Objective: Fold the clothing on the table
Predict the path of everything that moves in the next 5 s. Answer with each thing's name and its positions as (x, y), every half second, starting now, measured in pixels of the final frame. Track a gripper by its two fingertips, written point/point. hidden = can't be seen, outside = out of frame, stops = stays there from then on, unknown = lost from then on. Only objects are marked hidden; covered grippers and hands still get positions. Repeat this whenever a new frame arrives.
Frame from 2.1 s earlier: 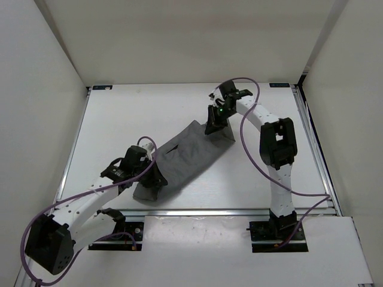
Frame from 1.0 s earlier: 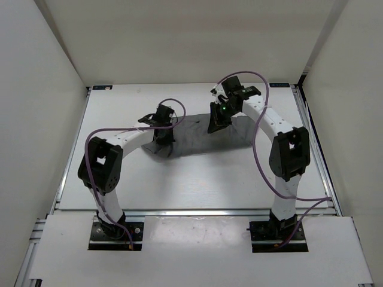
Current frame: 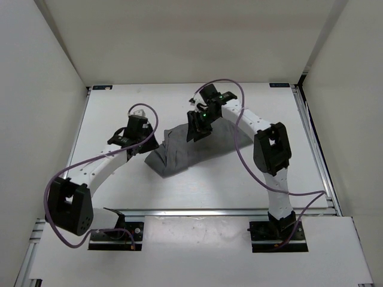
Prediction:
gray pleated skirt: (199, 145) (200, 145) (202, 144) (202, 144) (202, 143) (202, 143) (202, 144) (201, 145) (202, 144) (197, 149) (192, 154)
robot's left gripper: (151, 147)/(158, 144) (140, 167)/(150, 163) (144, 157)/(153, 154) (150, 158)/(150, 158) (148, 160)/(148, 160) (148, 161)/(148, 161) (146, 161)/(146, 161) (145, 161)/(145, 161) (144, 159)/(144, 159) (144, 158)/(144, 158) (137, 154)/(137, 154)
robot's right gripper: (187, 141)/(193, 141) (178, 152)/(186, 150) (180, 152)/(187, 151) (181, 151)/(189, 149) (171, 154)/(179, 153) (169, 158)/(176, 159) (164, 158)/(169, 158) (169, 162)/(169, 162) (173, 162)/(173, 162) (169, 172)/(169, 172) (168, 173)/(172, 173)

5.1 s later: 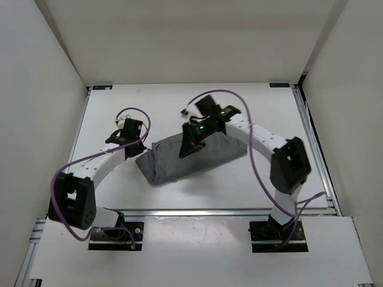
gray pleated skirt: (191, 155) (193, 153) (192, 154) (197, 153) (207, 157) (204, 159) (200, 160) (197, 159) (199, 159) (202, 159) (214, 158)
robot's left gripper: (139, 150)/(139, 150) (164, 160)/(164, 160) (156, 170)/(156, 170) (158, 154)/(158, 154) (164, 150)/(164, 150) (161, 160)/(161, 160) (161, 161)/(161, 161) (159, 162)/(159, 162) (157, 150)/(160, 149) (142, 162)/(145, 162) (157, 160)/(159, 160)
robot's right gripper: (179, 157)/(180, 157) (220, 133)/(220, 133) (216, 139)/(216, 139) (227, 157)/(227, 157) (241, 139)/(249, 144) (242, 176)/(251, 185) (244, 164)/(252, 175) (230, 159)/(236, 165) (237, 163)/(237, 163) (241, 164)/(241, 164) (249, 163)/(249, 163)

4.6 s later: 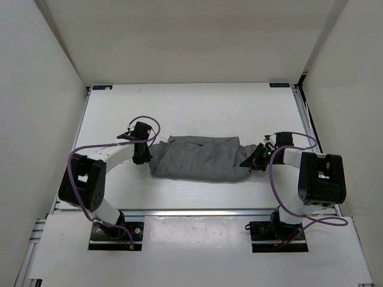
gray pleated skirt: (202, 159) (218, 158) (219, 152) (204, 149) (197, 148) (193, 149) (193, 151) (191, 153) (190, 153) stops
robot's left gripper: (144, 162)/(146, 162) (164, 161)/(166, 161) (175, 165)/(177, 164) (175, 164)/(176, 164) (171, 164)/(173, 163) (151, 145)/(152, 145) (176, 139)/(176, 139) (176, 156)/(176, 156) (165, 177)/(165, 177) (163, 153)/(163, 153) (129, 176)/(133, 173)
robot's right gripper: (241, 165)/(241, 165) (253, 164)/(253, 164) (249, 135)/(249, 135) (206, 141)/(206, 141) (185, 141)/(185, 142) (203, 131)/(203, 131) (179, 155)/(179, 155) (182, 159)/(182, 159) (210, 124)/(210, 124) (229, 134)/(229, 135) (245, 144)/(253, 150)

